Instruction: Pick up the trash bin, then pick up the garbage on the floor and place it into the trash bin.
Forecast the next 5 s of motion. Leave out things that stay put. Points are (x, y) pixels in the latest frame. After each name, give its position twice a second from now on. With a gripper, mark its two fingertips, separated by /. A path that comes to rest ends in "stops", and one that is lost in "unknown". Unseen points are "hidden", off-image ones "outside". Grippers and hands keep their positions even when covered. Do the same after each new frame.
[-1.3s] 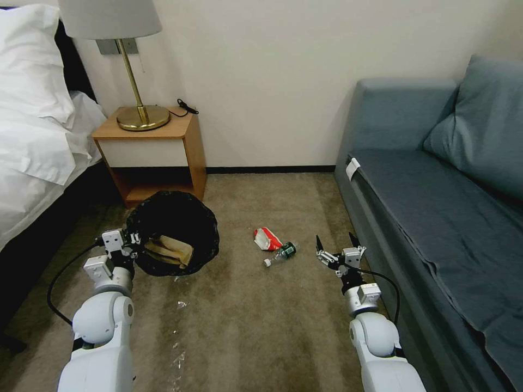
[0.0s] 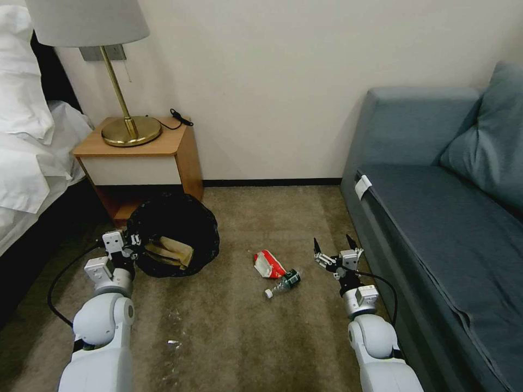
clear plastic bottle with green label: (284, 284) (284, 288) (285, 292) (286, 295) (286, 295) (286, 295) (290, 301) (292, 304) (289, 302) (284, 302) (278, 302)
robot's right gripper: (346, 236)/(315, 240) (345, 236)/(314, 240) (343, 233)/(311, 237) (301, 219)/(273, 227) (289, 236)/(263, 238) (296, 274)/(269, 270) (303, 299)/(277, 291) (317, 294)/(292, 284) (319, 300)/(294, 288) (303, 297)/(290, 290) (300, 288)/(300, 288)

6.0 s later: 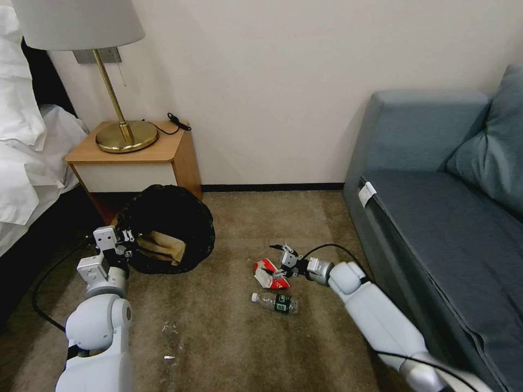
clear plastic bottle with green label: (275, 302) (275, 302) (275, 302) (275, 302) (275, 305) (274, 292) (270, 214) (217, 167) (181, 199) (174, 228) (173, 251)
robot's left gripper: (124, 222)/(126, 222) (120, 224)/(122, 223) (117, 225)/(119, 224) (111, 224)/(113, 224) (113, 224)/(115, 223) (118, 224)/(120, 223) (125, 227)/(126, 227) (127, 226)/(128, 225) (128, 226)/(130, 225) stops
robot's right gripper: (272, 247)/(263, 268) (271, 274)/(272, 303) (275, 281)/(273, 309) (279, 291)/(278, 318) (280, 299)/(279, 313) (279, 293)/(277, 299) (269, 214)/(264, 217) (213, 172)/(207, 176) (181, 205)/(175, 210) (187, 211)/(173, 223) (194, 204)/(169, 226)

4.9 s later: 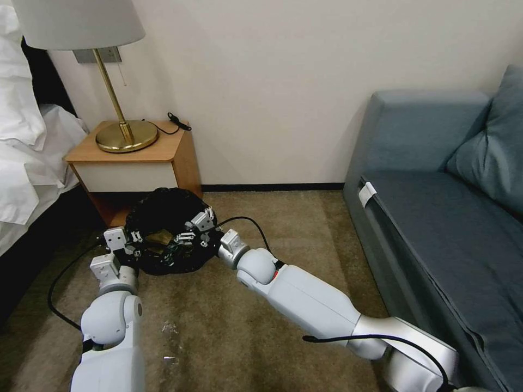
crumpled red and white paper wrapper: (270, 274) (270, 274) (270, 274) (270, 274) (269, 274) (268, 274) (267, 268) (266, 242) (265, 216) (246, 188) (201, 167)
robot's right gripper: (192, 206)/(168, 227) (235, 174)/(209, 188) (261, 228)/(242, 246) (266, 259)/(252, 280) (272, 265)/(257, 285) (270, 267)/(261, 278) (265, 270)/(265, 271) (266, 257)/(266, 257) (268, 219)/(268, 219) (264, 171)/(264, 171) (209, 159)/(209, 159)

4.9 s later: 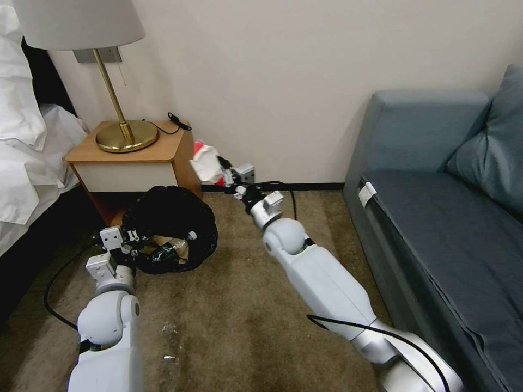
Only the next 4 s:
trash bin with black liner: (170, 229) (171, 231) (173, 230) (173, 230) (174, 231) (177, 243) (168, 255) (165, 258) (162, 258)
clear plastic bottle with green label: (172, 248) (173, 249) (175, 248) (176, 248) (177, 249) (186, 256) (176, 264) (172, 267) hidden
crumpled red and white paper wrapper: (208, 164) (172, 179) (159, 201) (167, 240) (171, 251) (185, 258) (173, 267) (170, 269) (168, 267)
robot's left gripper: (128, 224)/(130, 223) (129, 225)/(131, 224) (133, 224)/(134, 224) (132, 224)/(133, 224) (134, 226)/(136, 225) (141, 241)/(142, 240) (129, 257)/(130, 256) (127, 262)/(131, 258) (108, 253)/(129, 238)
robot's right gripper: (219, 159)/(219, 159) (183, 173)/(182, 173) (167, 195)/(167, 195) (170, 222)/(167, 224) (192, 192)/(172, 206) (295, 175)/(264, 182) (351, 199)/(320, 203) (359, 214)/(328, 216) (357, 212)/(326, 214)

